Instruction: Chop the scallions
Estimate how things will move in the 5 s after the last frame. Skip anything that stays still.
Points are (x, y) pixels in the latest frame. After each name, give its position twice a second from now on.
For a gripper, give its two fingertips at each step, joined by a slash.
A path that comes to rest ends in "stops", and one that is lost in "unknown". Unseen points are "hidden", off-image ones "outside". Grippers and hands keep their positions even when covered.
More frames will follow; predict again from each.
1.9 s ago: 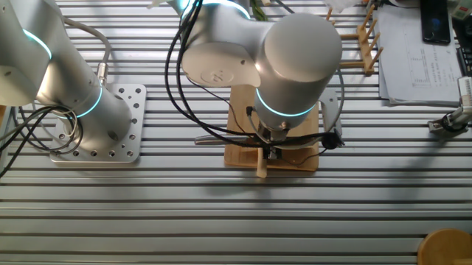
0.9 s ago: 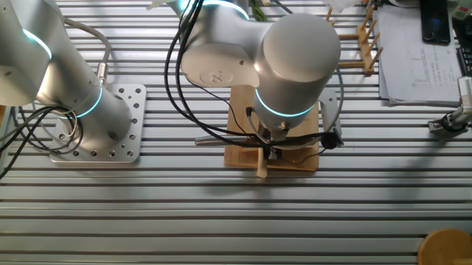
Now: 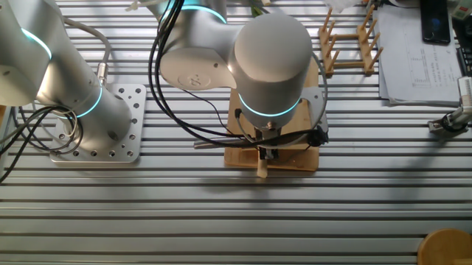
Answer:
steel knife: (245, 143) (246, 143) (257, 144) (266, 145) (266, 146) (265, 146) (269, 145) (275, 143) (281, 141) stops
scallion: (264, 88) (264, 88) (267, 89) (268, 91) (268, 91) (268, 91) (270, 90) (272, 89) stops
gripper: (266, 145)/(266, 145) (266, 145)/(266, 146) (277, 148)/(277, 148) (286, 148)/(286, 148) (286, 148)/(287, 148) (286, 148)/(286, 148) (288, 148)/(288, 148) (295, 146)/(295, 146) (300, 143)/(301, 143) stops

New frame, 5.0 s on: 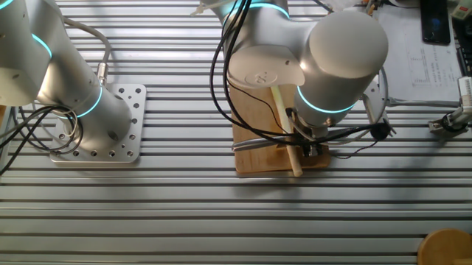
steel knife: (282, 141) (288, 138) (294, 135) (294, 135) (294, 135) (295, 135) (296, 136) (295, 136) (293, 137) (289, 137) (283, 139)
gripper: (301, 142)/(301, 143) (305, 141)/(305, 141) (312, 139)/(312, 139) (312, 139)/(312, 139) (312, 138)/(312, 139) (312, 139)/(312, 139) (312, 139)/(312, 139) (311, 138)/(312, 138) (309, 138)/(309, 138) (303, 140)/(303, 140) (299, 141)/(299, 142)

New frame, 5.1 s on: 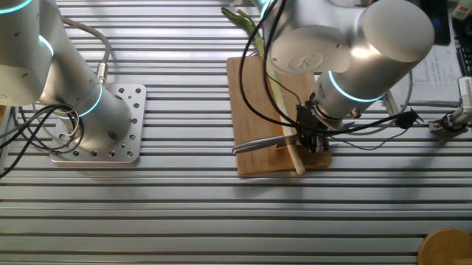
steel knife: (282, 140) (281, 140) (280, 140) (278, 141) (277, 141) (277, 141) (277, 141) (281, 140) (285, 139) (287, 138) (291, 137)
gripper: (299, 141)/(299, 142) (298, 141)/(298, 142) (297, 141)/(297, 142) (296, 141)/(296, 142) (294, 142)/(294, 142) (293, 142)/(293, 142) (293, 142)/(294, 142) (300, 141)/(300, 142) (304, 140)/(305, 141) (305, 140)/(306, 140) (309, 138)/(309, 139)

